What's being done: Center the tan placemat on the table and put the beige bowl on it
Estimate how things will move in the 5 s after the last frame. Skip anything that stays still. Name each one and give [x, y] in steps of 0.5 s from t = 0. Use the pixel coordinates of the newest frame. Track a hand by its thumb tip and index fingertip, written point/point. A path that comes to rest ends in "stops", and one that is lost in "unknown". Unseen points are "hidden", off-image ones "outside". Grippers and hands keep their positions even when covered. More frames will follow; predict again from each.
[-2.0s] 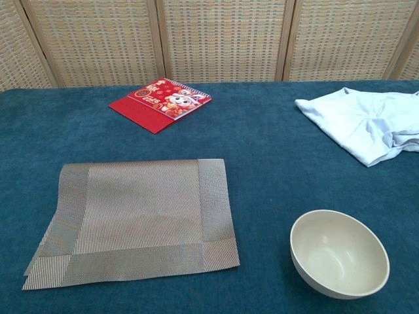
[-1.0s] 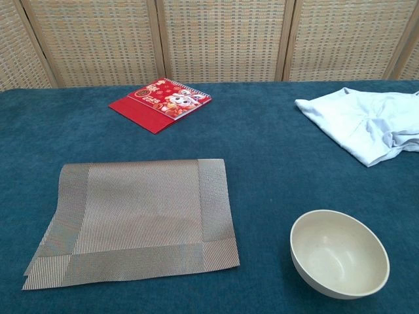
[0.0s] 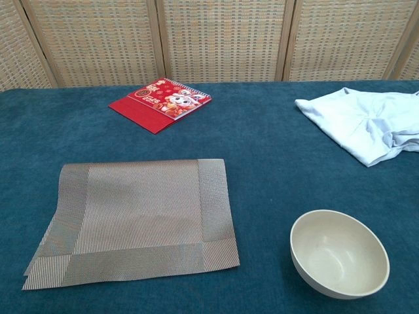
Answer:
tan placemat: [139, 220] [139, 220] [139, 220] [139, 220] [141, 218] [140, 218] [140, 219] [138, 216] [135, 208] [137, 185] [140, 178]
left robot hand: outside [0, 278]/[30, 220] [3, 289]/[43, 231] [21, 294]/[60, 240] [35, 282]/[60, 246] [32, 282]/[51, 257] [31, 278]/[35, 269] [34, 237]/[37, 233] [43, 149]/[44, 144] [67, 91]/[68, 85] [78, 75]/[81, 60]

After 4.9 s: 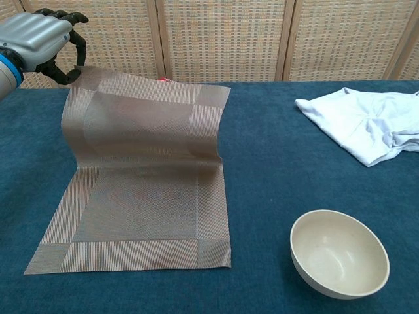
tan placemat: [139, 174] [143, 192] stops
beige bowl: [339, 254] [339, 254] [339, 254] [339, 254] [339, 254] [339, 254] [339, 254] [339, 254] [339, 254] [376, 236] [385, 200]
left robot hand: [79, 72]/[80, 66] [77, 90]/[84, 36] [60, 99]/[67, 33] outside outside outside outside outside outside outside outside
right robot hand: outside outside outside outside outside [418, 281]/[388, 205] [418, 301]/[373, 239] [404, 307]/[368, 257] [389, 296]/[373, 271] [389, 283]/[393, 275] [395, 243]/[401, 234]

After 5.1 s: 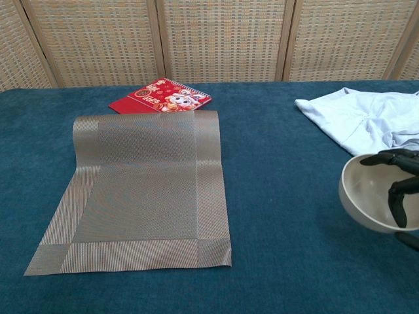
beige bowl: [387, 193] [400, 147] [391, 147] [389, 160] stops
right robot hand: [396, 235]/[403, 226] [406, 179]/[412, 170] [398, 169]/[404, 160] [412, 184]/[394, 149] [413, 207]/[396, 148] [376, 237]/[337, 170] [314, 264]/[283, 206] [284, 265]/[261, 208] [268, 271]/[248, 216] [254, 272]/[237, 219] [240, 271]/[227, 222]

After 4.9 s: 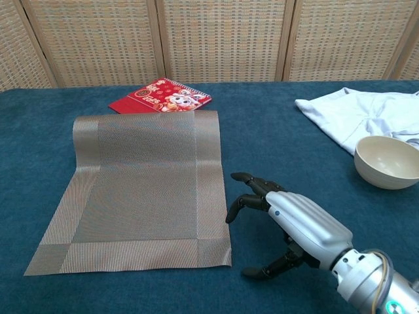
tan placemat: [143, 192] [143, 192] [143, 192] [143, 192] [143, 192] [143, 192] [143, 192] [148, 190] [177, 189] [213, 186] [249, 179]
right robot hand: [243, 272]/[228, 222] [231, 268]/[221, 223] [223, 262]/[220, 229] [228, 255]/[222, 235] [226, 253]/[224, 241] [223, 253]/[224, 245] [224, 251]/[225, 243] [244, 232]/[245, 226] [287, 191]/[289, 185] [328, 149]/[331, 144] [352, 111]/[355, 105]

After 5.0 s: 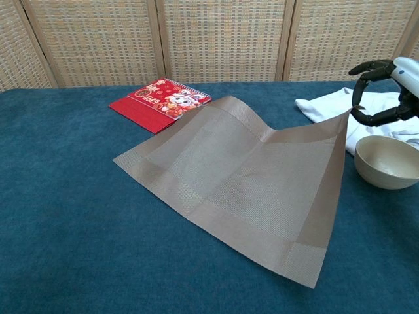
tan placemat: [249, 179] [272, 166] [304, 158] [314, 157] [312, 161] stops
left robot hand: outside outside outside outside outside outside [45, 118]/[65, 52] [105, 129]/[131, 70] [139, 148]/[170, 96] [158, 165]/[191, 117] [171, 173]/[208, 127]
right robot hand: [352, 111]/[355, 105] [363, 80]/[365, 74] [393, 77]/[389, 64] [409, 77]/[418, 52] outside outside outside outside outside outside outside

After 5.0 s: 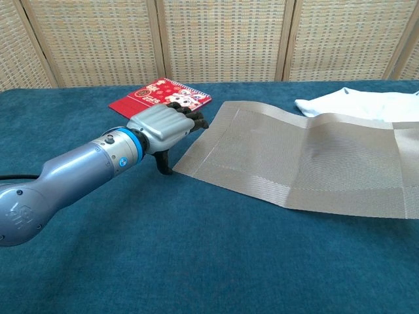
tan placemat: [312, 161] [312, 161] [308, 162] [294, 168] [276, 183] [240, 200] [228, 208] [220, 212] [213, 215] stops
left robot hand: [171, 173]/[208, 127] [180, 170]/[215, 134] [187, 158]/[196, 153] [179, 141]/[188, 135] [157, 141]/[166, 137] [118, 169]/[129, 167] [101, 198]/[130, 172] [78, 208]/[120, 156] [40, 134]/[45, 73] outside outside

